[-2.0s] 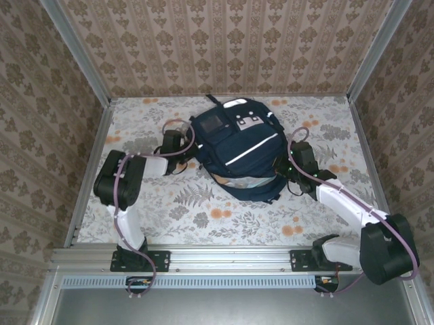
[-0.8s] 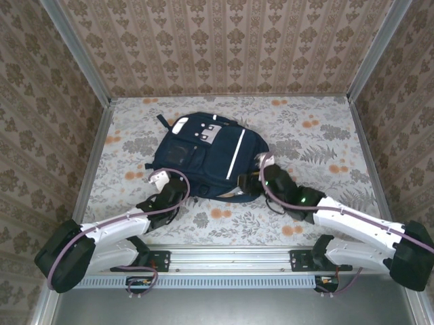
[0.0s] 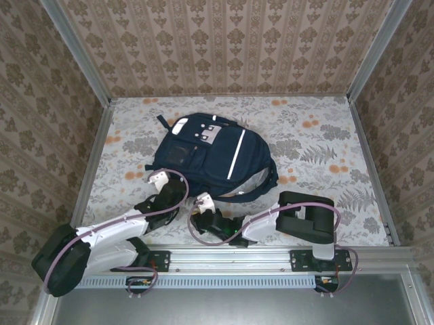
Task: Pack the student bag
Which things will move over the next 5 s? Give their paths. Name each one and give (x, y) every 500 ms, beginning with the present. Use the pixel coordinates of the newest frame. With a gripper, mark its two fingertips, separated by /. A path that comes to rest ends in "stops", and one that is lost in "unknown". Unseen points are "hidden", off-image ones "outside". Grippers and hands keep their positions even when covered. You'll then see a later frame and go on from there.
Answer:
navy blue backpack: (213, 156) (213, 157) (213, 157) (213, 158) (213, 158) (213, 158) (213, 158) (208, 158) (203, 159) stops
left gripper: (186, 181)/(189, 184) (186, 181)/(188, 184) (185, 180)/(188, 183) (186, 180)/(189, 183) (188, 180)/(190, 183) (184, 178)/(187, 180) (176, 174)/(178, 177) (170, 175)/(172, 178) (177, 181)/(180, 187) (189, 192)/(195, 201) (192, 191)/(197, 199)
right gripper: (192, 213)/(198, 207) (196, 212)/(201, 206) (199, 210)/(204, 206) (199, 209)/(204, 205) (189, 206)/(195, 202) (196, 204)/(200, 201) (211, 204)/(215, 201) (230, 205)/(234, 202) (236, 207)/(241, 204) (224, 211)/(230, 206) (209, 215)/(218, 208)

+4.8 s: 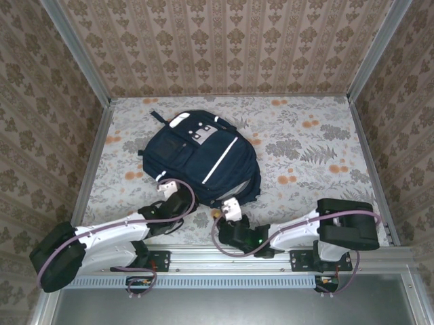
navy blue backpack: (203, 158) (203, 159) (203, 159) (205, 157) (203, 158) (200, 161) (200, 161) (201, 161) (200, 161) (198, 161) (194, 162)
left gripper: (192, 194)/(197, 202) (192, 187)/(197, 194) (194, 189)/(197, 194) (197, 189)/(200, 192) (189, 189)/(191, 192) (179, 192)/(182, 195) (185, 194)/(188, 197) (186, 193)/(189, 196) (183, 191)/(186, 195) (173, 184)/(179, 190) (177, 186)/(184, 194)
right gripper: (214, 215)/(223, 208) (202, 214)/(210, 208) (208, 210)/(214, 206) (213, 208)/(217, 205) (224, 206)/(229, 203) (222, 209)/(228, 204) (197, 218)/(207, 210) (196, 212)/(204, 207) (207, 208)/(211, 205) (224, 206)/(228, 203) (226, 206)/(230, 203)

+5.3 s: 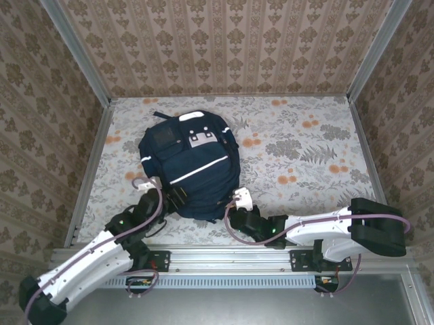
left gripper: (179, 188)/(186, 196) (199, 197)/(204, 208) (199, 199)/(203, 204) (162, 201)/(166, 205) (163, 202)/(167, 206) (163, 202)/(167, 206) (163, 202)/(167, 206) (163, 202)/(167, 206) (165, 201)/(168, 206) (172, 199)/(177, 206) (178, 200)/(182, 207)
right gripper: (228, 206)/(231, 202) (225, 207)/(229, 202) (226, 208)/(231, 202) (215, 211)/(223, 198) (196, 214)/(206, 201) (193, 212)/(202, 203) (193, 212)/(201, 204) (187, 217)/(199, 205) (186, 218)/(199, 203) (197, 215)/(209, 201) (194, 207)/(207, 196)

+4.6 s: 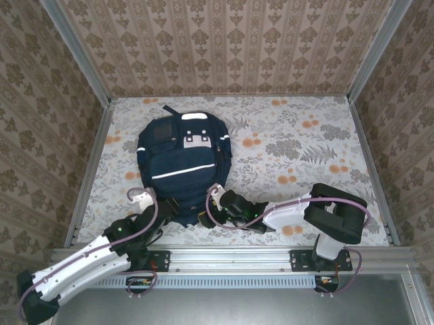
left gripper: (174, 199)/(178, 206) (179, 201)/(183, 208) (180, 200)/(184, 208) (178, 200)/(183, 207) (178, 200)/(182, 207) (178, 200)/(182, 207) (178, 200)/(182, 207) (178, 200)/(182, 207) (181, 199)/(186, 206) (172, 199)/(177, 205) (155, 200)/(159, 205)
right gripper: (199, 215)/(211, 201) (193, 205)/(207, 195) (190, 205)/(205, 196) (188, 212)/(205, 200) (186, 215)/(203, 203) (185, 218)/(200, 207) (184, 217)/(197, 207) (186, 214)/(196, 208) (191, 214)/(197, 209) (197, 211)/(202, 206) (214, 195)/(218, 191)

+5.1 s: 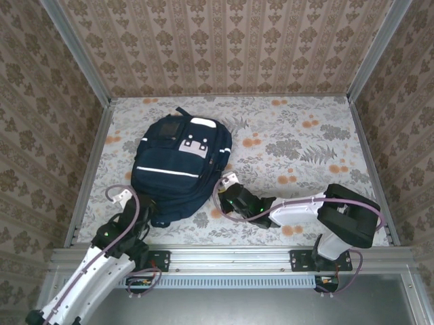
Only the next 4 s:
navy blue backpack: (179, 167) (179, 167) (181, 168) (187, 169) (197, 164) stops
left gripper: (152, 200)/(155, 204) (153, 200)/(157, 205) (158, 201)/(163, 208) (181, 204)/(184, 212) (218, 184)/(221, 196) (165, 161)/(176, 173) (106, 166)/(141, 160) (118, 161)/(154, 156) (120, 159)/(153, 154)
right gripper: (218, 191)/(222, 187) (223, 176)/(226, 172) (240, 163)/(245, 159) (266, 158)/(274, 153) (269, 155)/(295, 148) (275, 154)/(315, 155) (279, 157)/(317, 154) (287, 150)/(323, 149) (290, 150)/(325, 150)

